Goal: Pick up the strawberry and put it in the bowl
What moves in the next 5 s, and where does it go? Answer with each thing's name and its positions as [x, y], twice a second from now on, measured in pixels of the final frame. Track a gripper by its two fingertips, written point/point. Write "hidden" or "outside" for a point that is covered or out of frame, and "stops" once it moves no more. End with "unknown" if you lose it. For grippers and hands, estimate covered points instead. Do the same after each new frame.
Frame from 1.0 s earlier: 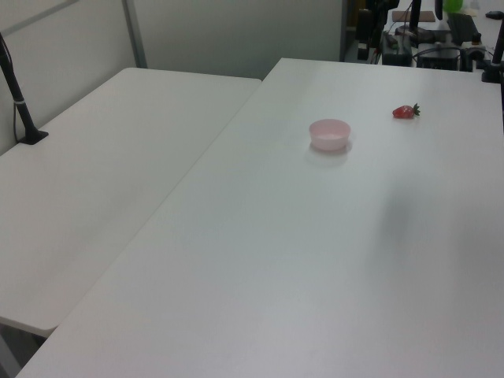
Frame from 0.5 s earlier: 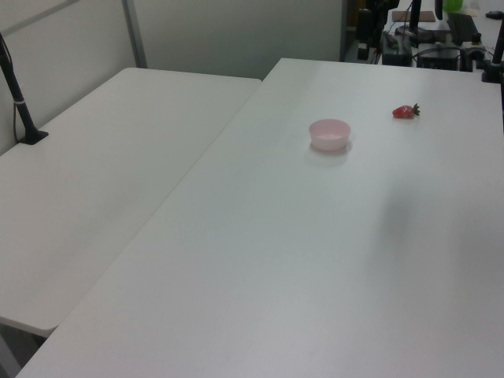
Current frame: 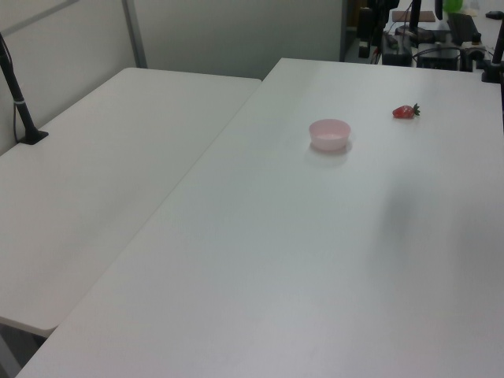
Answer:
gripper: [376, 47]/[365, 58] [395, 45]/[397, 59] [400, 73]/[401, 87] [400, 94]/[401, 108] [399, 110]/[400, 123] [398, 113]/[398, 119] [396, 106]/[396, 111] [402, 99]/[403, 109] [418, 98]/[413, 115] [415, 107]/[397, 114] [416, 105]/[398, 111]

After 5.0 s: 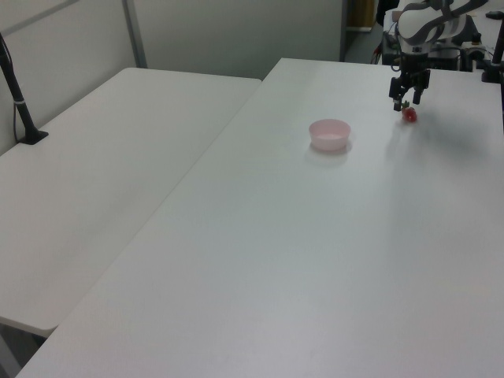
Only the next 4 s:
red strawberry: [409, 113] [409, 113] [409, 114] [393, 104] [350, 105] [328, 121] [326, 132] stops
gripper: [416, 105]/[398, 111] [415, 110]/[400, 116] [412, 114]/[403, 117] [401, 106]/[393, 110] [352, 104]/[343, 107] [326, 122]/[317, 124] [332, 116]/[312, 122] [342, 91]/[322, 96] [357, 74]/[338, 81]

